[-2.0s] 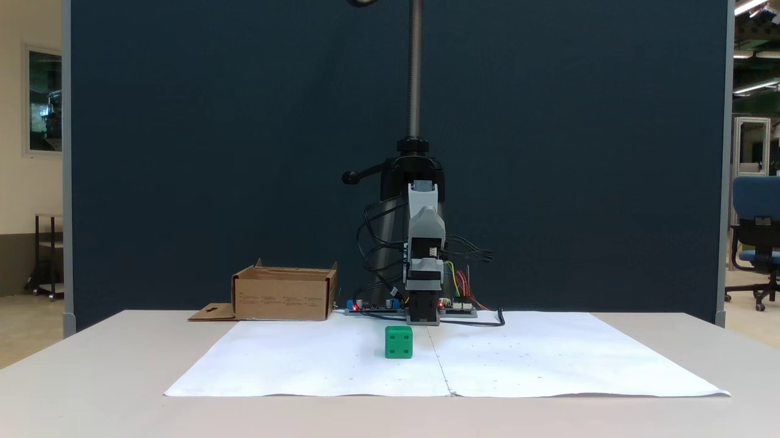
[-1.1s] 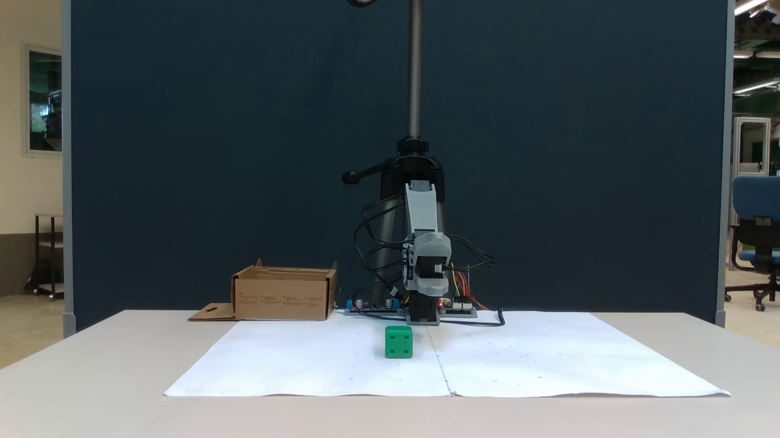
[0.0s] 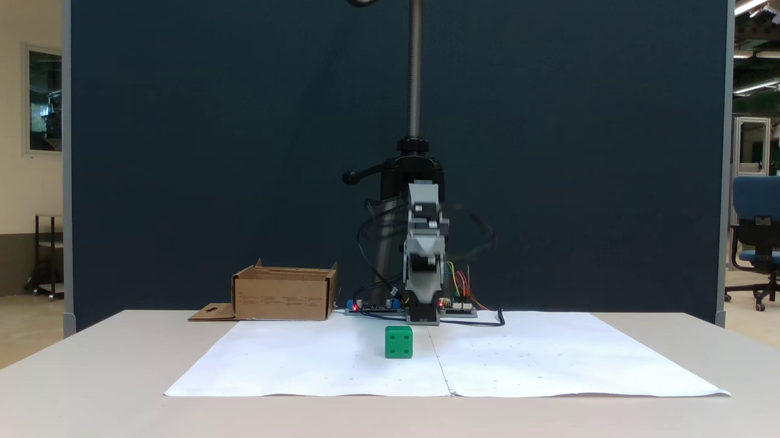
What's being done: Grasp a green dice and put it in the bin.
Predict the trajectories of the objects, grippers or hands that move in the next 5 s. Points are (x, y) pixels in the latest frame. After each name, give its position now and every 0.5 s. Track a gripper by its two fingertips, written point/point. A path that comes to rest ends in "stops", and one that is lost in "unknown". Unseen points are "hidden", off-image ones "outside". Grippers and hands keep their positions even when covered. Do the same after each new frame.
gripper: (430, 255)/(431, 288) (435, 262)/(434, 280) (419, 293)/(422, 300) (410, 307)/(412, 309) (401, 321)/(405, 317) (403, 336)/(406, 328) (403, 351)/(406, 338) (403, 358)/(406, 347) (403, 362)/(406, 350) (401, 367)/(404, 354) (399, 369)/(401, 357)

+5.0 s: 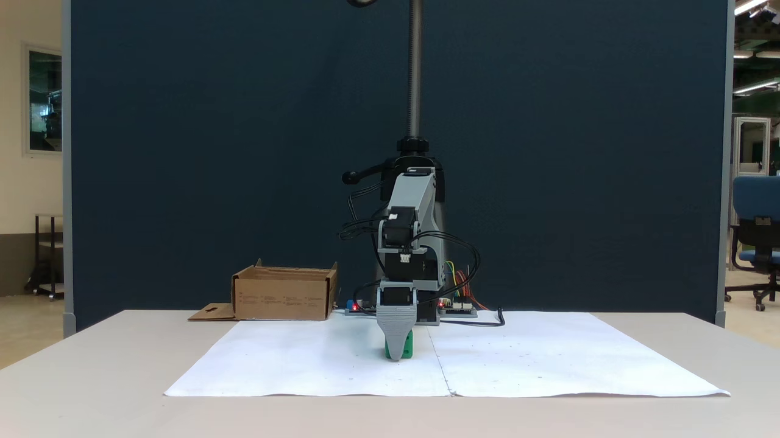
green dice: (399, 342) (399, 342) (377, 298) (305, 247) hidden hidden hidden hidden hidden hidden hidden
gripper: (399, 369)/(401, 357) (397, 367)/(399, 359) (364, 314)/(371, 317) (277, 241)/(292, 253) (262, 232)/(273, 242) (265, 260)/(277, 268) (255, 253)/(279, 267) (229, 207)/(251, 233) (294, 152)/(310, 191) (419, 184)/(424, 222) (426, 251)/(429, 285)

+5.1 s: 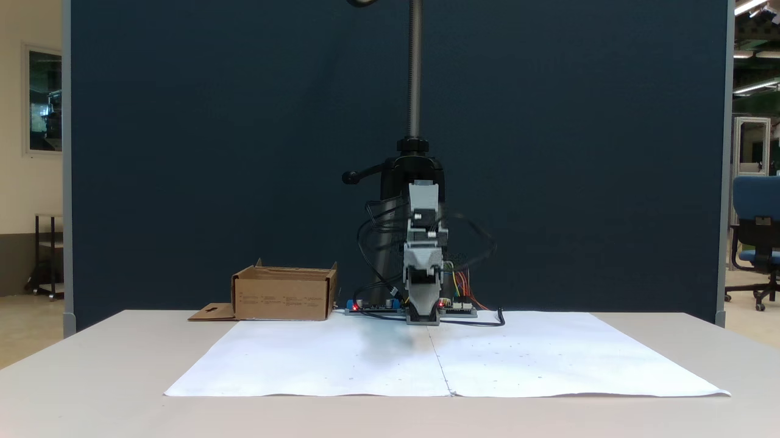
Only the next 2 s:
gripper: (426, 271)/(429, 303) (430, 282)/(431, 316) (430, 243)/(432, 283) (430, 217)/(432, 258) (430, 218)/(432, 258)

